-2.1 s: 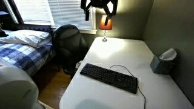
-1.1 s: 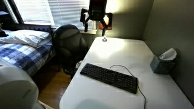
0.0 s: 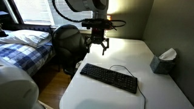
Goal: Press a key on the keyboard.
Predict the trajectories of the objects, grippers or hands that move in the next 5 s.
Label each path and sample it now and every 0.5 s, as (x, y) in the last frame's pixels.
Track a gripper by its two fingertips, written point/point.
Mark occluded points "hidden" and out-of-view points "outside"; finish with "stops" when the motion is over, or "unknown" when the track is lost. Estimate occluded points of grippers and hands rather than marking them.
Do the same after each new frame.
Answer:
gripper: (103, 55)/(90, 54) (102, 64)/(89, 61) (102, 70)/(90, 67) (102, 71)/(90, 68) (102, 72)/(89, 69) (99, 73)/(92, 72) (96, 74)/(96, 74) (97, 74)/(97, 74) stops

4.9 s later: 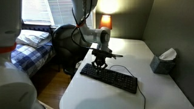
gripper: (98, 75)/(98, 75) (98, 75)/(98, 75) (98, 75)/(98, 74) (98, 74)/(98, 74) (98, 74)/(98, 74) (98, 74)/(98, 74) (98, 74)/(98, 74) (98, 74)/(98, 74) (99, 74)/(98, 74) (99, 74)/(98, 73) (102, 73)/(95, 71)

